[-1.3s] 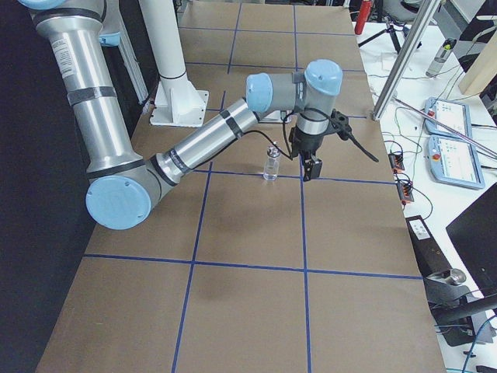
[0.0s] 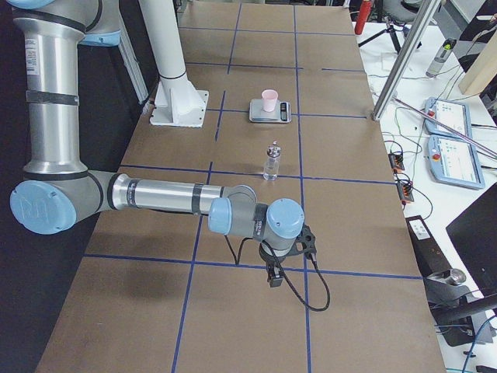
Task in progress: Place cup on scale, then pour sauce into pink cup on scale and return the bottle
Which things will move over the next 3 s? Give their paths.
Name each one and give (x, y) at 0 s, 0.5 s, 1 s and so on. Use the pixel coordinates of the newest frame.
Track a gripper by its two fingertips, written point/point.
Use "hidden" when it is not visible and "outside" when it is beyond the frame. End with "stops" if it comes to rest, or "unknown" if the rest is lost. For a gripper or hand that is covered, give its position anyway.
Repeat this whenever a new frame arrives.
robot's right gripper: (264, 251)/(270, 279) (266, 247)/(272, 275) (266, 247)/(272, 275) (265, 248)/(270, 277) (268, 247)/(270, 275) (270, 245)/(272, 273) (273, 243)/(275, 271)

